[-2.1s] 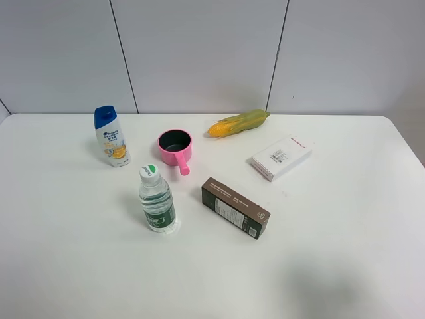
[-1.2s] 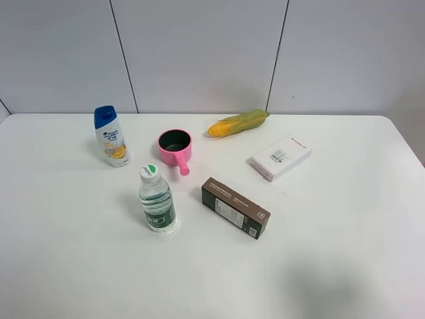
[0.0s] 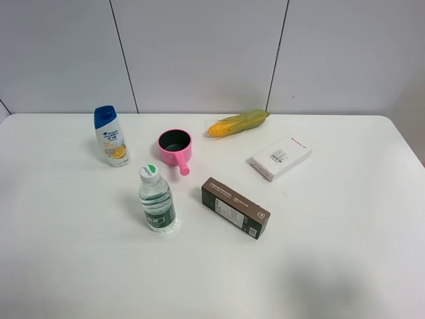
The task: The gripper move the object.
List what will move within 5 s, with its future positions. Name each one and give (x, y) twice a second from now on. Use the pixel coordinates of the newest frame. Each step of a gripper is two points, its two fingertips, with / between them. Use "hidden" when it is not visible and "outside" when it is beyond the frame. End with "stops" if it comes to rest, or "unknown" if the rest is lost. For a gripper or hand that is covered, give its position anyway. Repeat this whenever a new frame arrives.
white shampoo bottle with blue cap: (112, 136) (112, 136) (112, 136) (112, 136) (112, 136) (112, 136) (112, 136) (112, 136) (112, 136) (111, 130) (107, 113)
black robot gripper: outside (43, 81)/(19, 67) (44, 98)/(22, 98) (70, 109)/(48, 112) (91, 124)/(69, 126) (110, 140)/(88, 142) (121, 140)/(100, 142) (128, 136)/(106, 138) (130, 136)/(112, 136) (122, 130)/(113, 129) (117, 112)/(109, 112)

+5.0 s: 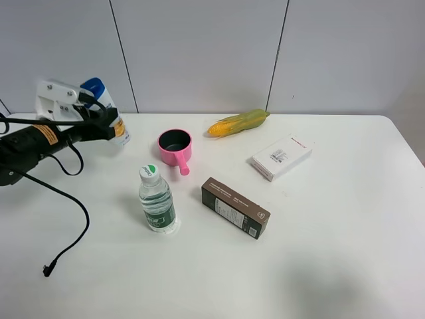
white shampoo bottle with blue cap: (106, 112) (94, 81) (147, 83) (198, 87) (211, 114) (221, 133) (224, 133) (224, 134) (221, 139) (221, 143) (220, 147)
black robot gripper: (117, 111)/(108, 110) (106, 78)/(96, 78) (160, 79)/(151, 78) (212, 82)/(203, 80) (223, 113)/(216, 109) (232, 136)/(226, 131) (233, 137)/(227, 131) (233, 138)/(227, 132) (233, 140)/(226, 133) (238, 139)/(227, 129) (242, 131)/(227, 120)

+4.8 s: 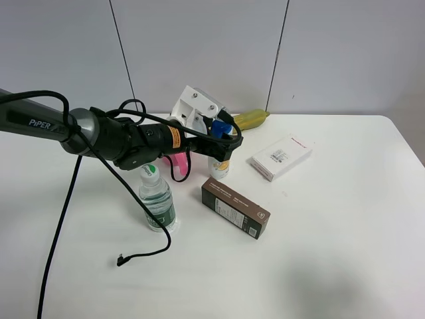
black robot gripper: (242, 139)/(228, 125) (199, 102)/(183, 89) (102, 48)/(85, 28) (25, 27)/(6, 5) outside outside outside outside outside outside outside

